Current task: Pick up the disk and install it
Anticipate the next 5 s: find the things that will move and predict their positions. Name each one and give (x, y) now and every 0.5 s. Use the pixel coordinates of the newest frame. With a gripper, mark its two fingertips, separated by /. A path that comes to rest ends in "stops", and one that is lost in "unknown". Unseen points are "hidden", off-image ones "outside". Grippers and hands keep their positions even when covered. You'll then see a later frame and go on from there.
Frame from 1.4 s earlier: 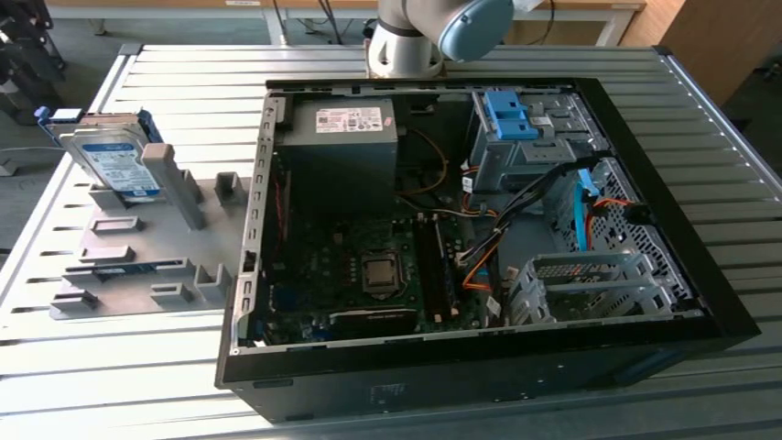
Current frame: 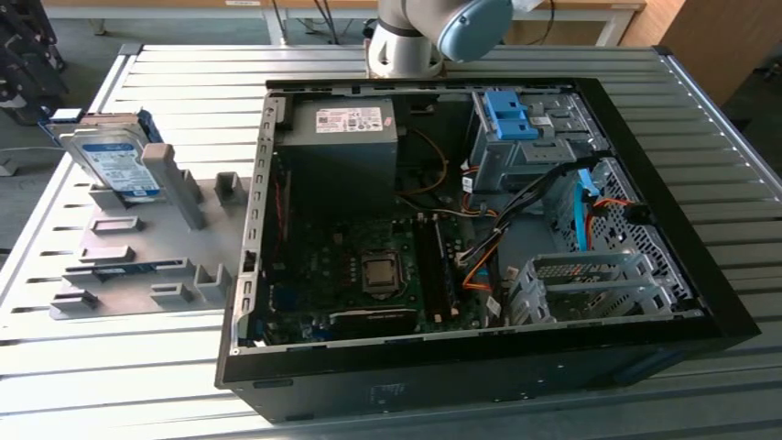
gripper: (59, 94)/(40, 121) (60, 96)/(41, 122) (60, 96)/(41, 123) (60, 96)/(41, 123) (60, 96)/(41, 123) (60, 99)/(43, 125) (66, 101)/(49, 126) (68, 103)/(51, 128) (70, 105)/(54, 130) (73, 107)/(57, 132) (74, 112)/(58, 136)

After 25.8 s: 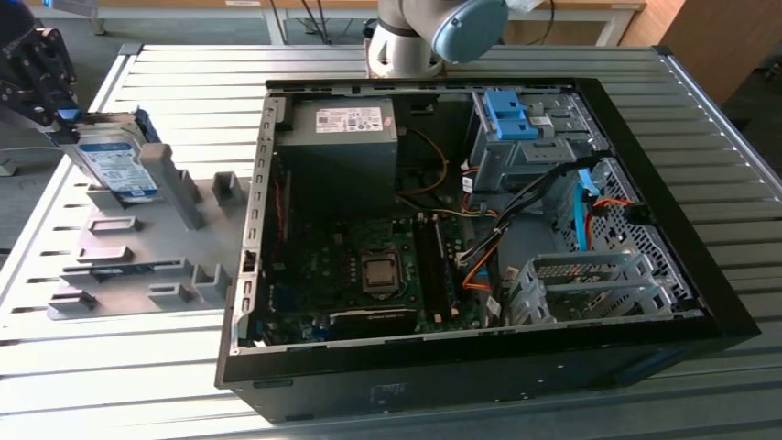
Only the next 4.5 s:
hard disk in blue caddy: (116, 156) (115, 157) (115, 158) (115, 158) (115, 158) (115, 157) (114, 156) (111, 152) (107, 147) (103, 141)
gripper: (79, 128)/(70, 143) (79, 128)/(70, 143) (79, 128)/(70, 143) (79, 128)/(70, 143) (79, 128)/(70, 143) (79, 128)/(70, 143) (78, 127)/(69, 142) (74, 122)/(64, 137) (70, 116)/(60, 131) (65, 110)/(55, 125)

